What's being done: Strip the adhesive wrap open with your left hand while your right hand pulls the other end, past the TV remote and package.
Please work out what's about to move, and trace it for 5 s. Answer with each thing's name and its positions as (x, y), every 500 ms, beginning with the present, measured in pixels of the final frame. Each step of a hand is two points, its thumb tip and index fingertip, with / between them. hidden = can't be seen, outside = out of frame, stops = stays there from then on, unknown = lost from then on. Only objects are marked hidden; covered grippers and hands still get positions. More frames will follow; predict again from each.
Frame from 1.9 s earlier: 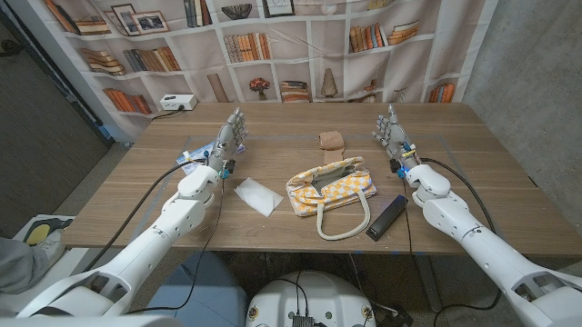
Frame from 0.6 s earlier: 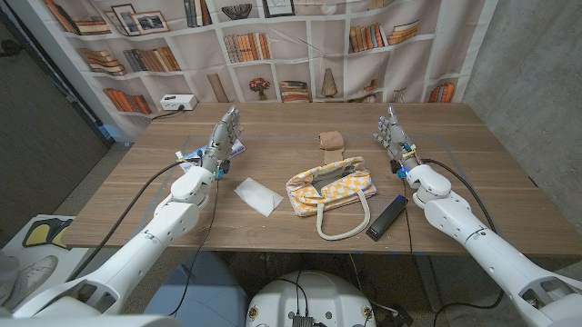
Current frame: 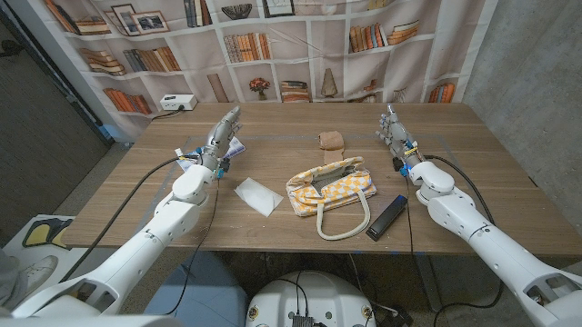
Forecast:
left robot hand: (238, 107)/(238, 111) (243, 107)/(241, 107) (248, 108)/(243, 104) (255, 110)/(246, 102) (260, 112)/(248, 101) (263, 112)/(251, 99) (264, 114)/(254, 96) (265, 115)/(257, 94) (265, 115)/(259, 93) stops
right robot hand: (389, 104)/(383, 115) (391, 102)/(385, 113) (394, 100)/(387, 111) (397, 98)/(391, 110) (399, 98)/(392, 109) (400, 97)/(394, 109) (401, 96)/(395, 108) (402, 95)/(397, 108) (404, 96)/(398, 108) (406, 97)/(400, 108) (410, 97)/(402, 108)

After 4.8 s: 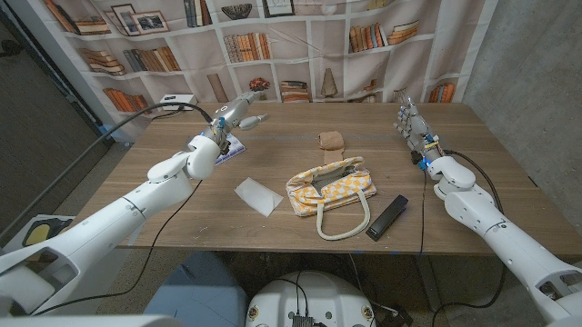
left robot hand: (266, 115)/(261, 92) (267, 115)/(262, 91) (268, 114)/(264, 89) (269, 114)/(269, 87) (271, 114)/(274, 86) (273, 114)/(280, 85) (274, 115)/(285, 85) (274, 117)/(287, 90) (274, 119)/(290, 95) (278, 121)/(294, 98) (282, 124)/(297, 100)

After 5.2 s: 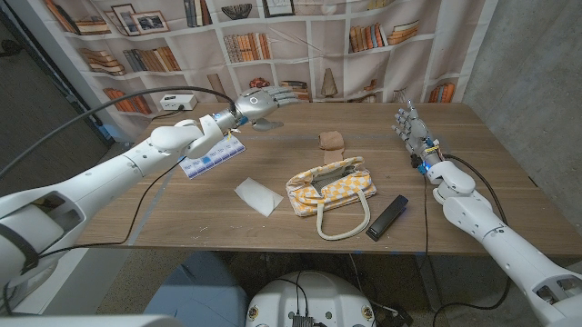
left robot hand: (284, 124)/(299, 101) (286, 127)/(303, 104) (288, 129)/(306, 106) (289, 130)/(307, 109) (289, 131)/(307, 112) (288, 131)/(305, 113) (287, 132)/(305, 114) (289, 133)/(306, 117) (291, 133)/(308, 120) (292, 133)/(309, 123) (294, 133)/(312, 125)

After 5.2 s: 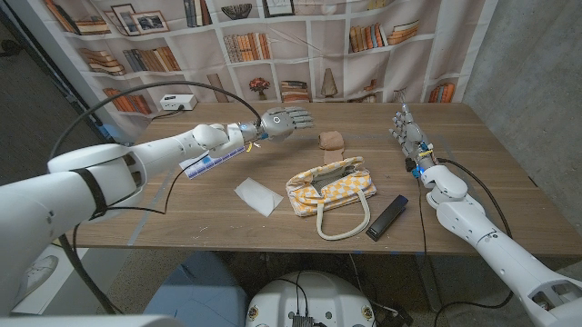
left robot hand: (295, 134)/(313, 125) (298, 135)/(316, 127) (301, 136)/(319, 127) (304, 137)/(321, 127) (308, 138)/(325, 126) (311, 139)/(328, 126) (312, 140)/(328, 125) (312, 143)/(329, 125) (313, 144)/(331, 124) stops

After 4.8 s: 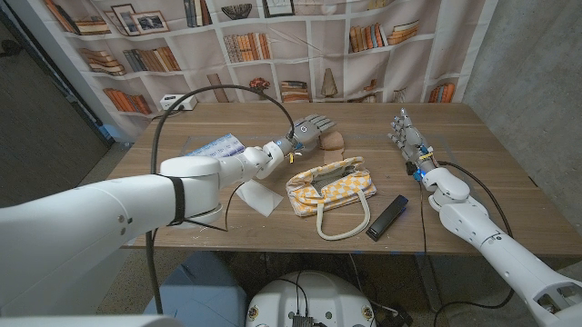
left robot hand: (316, 145)/(335, 124) (316, 146)/(336, 125) (318, 146)/(337, 125) (319, 146)/(339, 126) (321, 146)/(341, 127) (323, 147)/(343, 129) (324, 147)/(344, 129) (325, 146)/(346, 126) (328, 144)/(349, 122) stops

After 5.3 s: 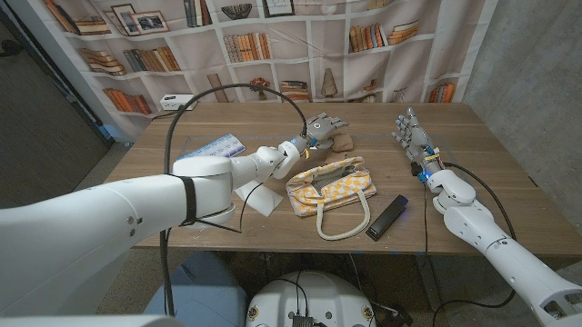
tan adhesive bandage wrap: (339, 146) (340, 146) (341, 146) (341, 146) (341, 145) (341, 145) (341, 146) (341, 146) (342, 141) (344, 132) (345, 126)
left robot hand: (332, 143)/(348, 124) (333, 143)/(350, 124) (335, 142)/(352, 124) (338, 141)/(354, 124) (339, 141)/(356, 125) (339, 143)/(355, 128) (339, 144)/(352, 131) (338, 144)/(352, 133) (339, 137)/(353, 125) (340, 125)/(354, 112) (340, 118)/(355, 104)
right robot hand: (410, 108)/(400, 117) (412, 108)/(402, 117) (413, 108)/(403, 117) (415, 109)/(405, 117) (416, 109)/(406, 117) (418, 109)/(408, 117) (420, 109)/(409, 117) (422, 108)/(411, 117) (423, 107)/(411, 115) (422, 105)/(410, 113) (422, 104)/(410, 111)

